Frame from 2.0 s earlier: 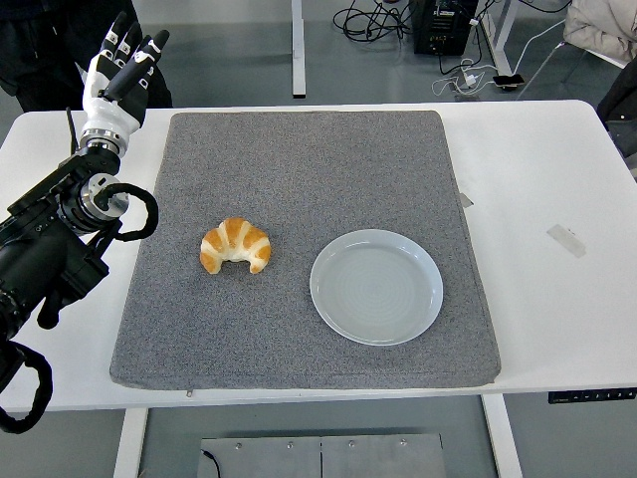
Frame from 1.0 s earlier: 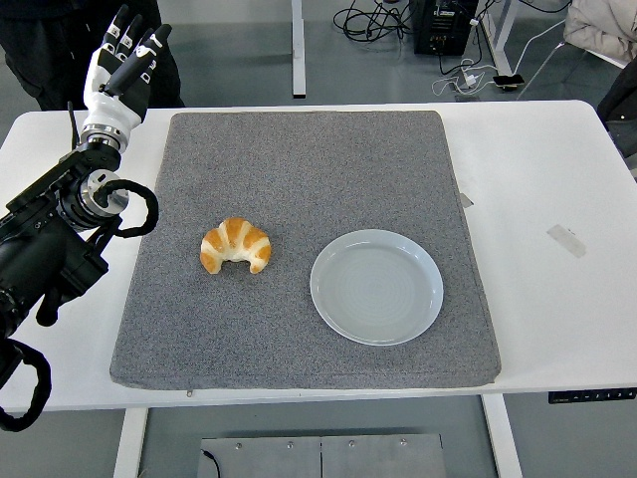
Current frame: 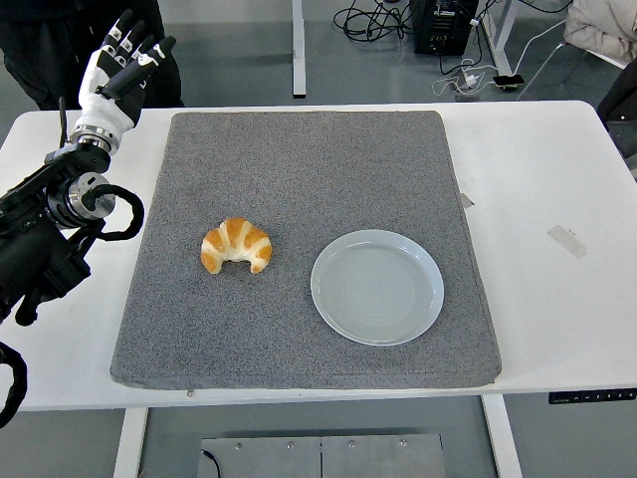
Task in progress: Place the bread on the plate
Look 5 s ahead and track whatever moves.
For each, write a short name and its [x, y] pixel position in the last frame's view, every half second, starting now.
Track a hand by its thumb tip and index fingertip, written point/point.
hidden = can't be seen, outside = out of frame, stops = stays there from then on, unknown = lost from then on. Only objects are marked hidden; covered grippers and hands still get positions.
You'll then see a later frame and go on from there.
croissant: [235, 245] [235, 245] [235, 245] [235, 245] [235, 245] [235, 245] [235, 245] [235, 245] [235, 245] [234, 236] [232, 216]
white and black robot hand: [173, 39]/[130, 11] [193, 52]/[149, 2] [216, 108]/[186, 28] [226, 177]/[221, 86] [214, 233]/[240, 147] [219, 267]/[253, 185] [222, 259]/[257, 182] [229, 266]/[267, 191] [234, 270]/[268, 211] [238, 257]/[265, 218] [238, 234]/[261, 202]

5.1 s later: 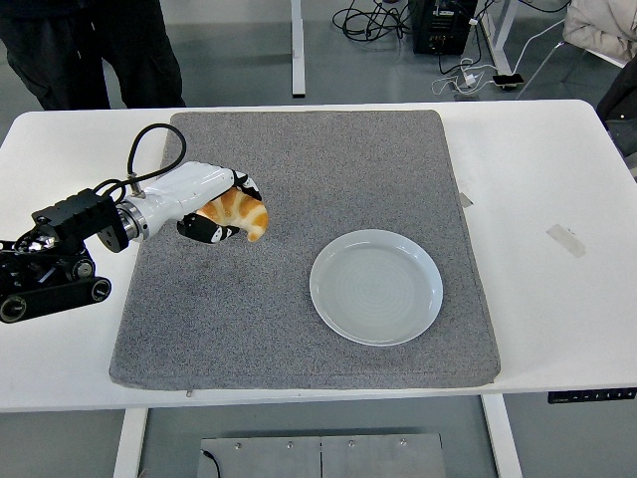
croissant: [232, 212] [274, 163] [337, 198] [389, 249] [371, 275] [365, 286] [363, 282] [368, 274] stops
white and black robot hand: [238, 230]/[261, 199] [281, 181]/[306, 148] [339, 212]/[372, 185] [387, 259]/[424, 237] [369, 284]/[403, 264] [364, 295]/[398, 277] [362, 295]/[400, 270] [364, 290]/[426, 231] [361, 202]/[398, 111] [251, 51]/[210, 0] [171, 24]/[113, 1]

